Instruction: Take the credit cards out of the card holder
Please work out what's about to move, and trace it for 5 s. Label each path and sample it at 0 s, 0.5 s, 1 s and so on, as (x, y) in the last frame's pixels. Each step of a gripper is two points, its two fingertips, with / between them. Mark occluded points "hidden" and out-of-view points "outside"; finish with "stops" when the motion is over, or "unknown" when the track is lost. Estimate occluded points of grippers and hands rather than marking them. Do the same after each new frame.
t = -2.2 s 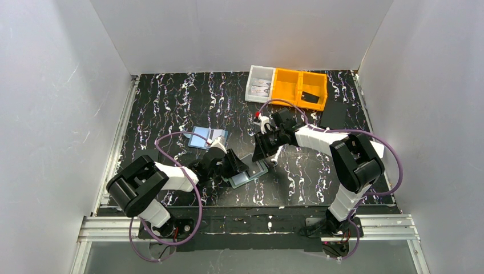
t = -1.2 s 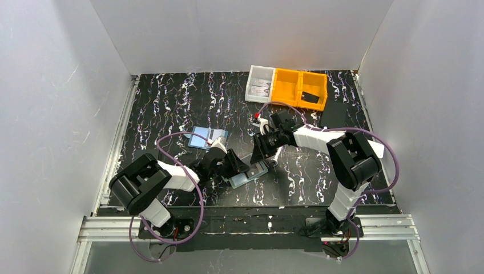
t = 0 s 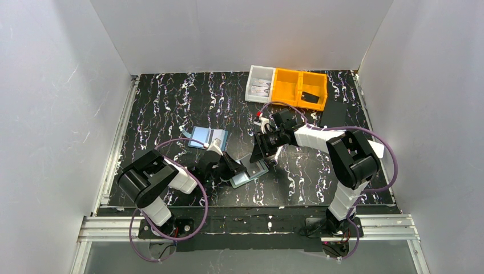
robot's right gripper: (250, 161)/(254, 160) (250, 162)/(255, 160) (250, 162)/(256, 159) (248, 162)/(253, 160) (247, 164)/(252, 163) (251, 161)/(257, 159) (251, 161)/(256, 159) (247, 163)/(249, 162) (246, 165)/(248, 165) (243, 174)/(245, 173) (243, 176)/(248, 171)

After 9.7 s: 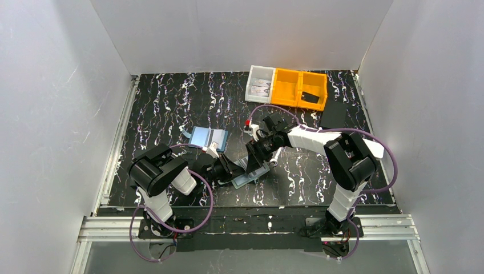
robot's right gripper: (247, 172)/(253, 167) (246, 172)/(252, 167) (246, 172)/(252, 168) (246, 171)/(252, 167) (247, 171)/(252, 167) (248, 170)/(253, 167) (248, 171)/(252, 167) (248, 171)/(252, 167) (248, 171)/(252, 168) (250, 168)/(255, 164) (256, 163)/(262, 158)

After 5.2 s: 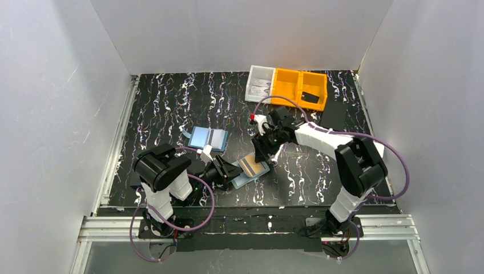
robot's left gripper: (239, 173)/(243, 169) (241, 172)/(245, 169) (243, 172)/(246, 168) (243, 172)/(246, 168) (242, 172)/(246, 168) (242, 172)/(245, 168) (243, 168)/(246, 164) stops
robot's right gripper: (255, 161)/(262, 155) (247, 170)/(251, 163) (245, 172)/(250, 165) (246, 169)/(249, 166) (251, 164)/(252, 163) (252, 162)/(252, 162) stops

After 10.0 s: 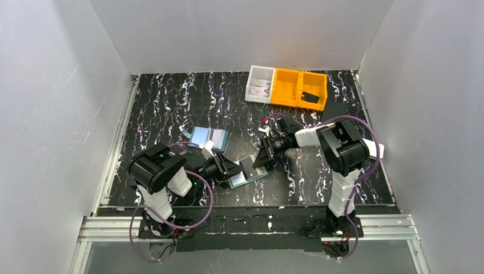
black credit card: (249, 167) (249, 167) (247, 166) (247, 164) (247, 165) (247, 165) (245, 166) (241, 164) (237, 162) (231, 158) (227, 161)
robot's left gripper: (241, 170)/(244, 168) (241, 171)/(244, 169) (241, 172)/(245, 168) (243, 169)/(245, 166) (243, 169)/(244, 167) (242, 169)/(243, 168) (240, 170)/(241, 170) (235, 172)/(236, 172) (233, 166)/(233, 166) (226, 163)/(226, 163) (221, 168)/(222, 167)
robot's right gripper: (253, 166)/(254, 166) (253, 168)/(253, 168) (251, 165)/(251, 165) (250, 164)/(250, 164) (251, 166)/(251, 166) (251, 165)/(251, 165) (251, 167)/(251, 167) (253, 166)/(253, 166) (257, 164)/(257, 164) (255, 163)/(255, 163) (244, 170)/(246, 169)

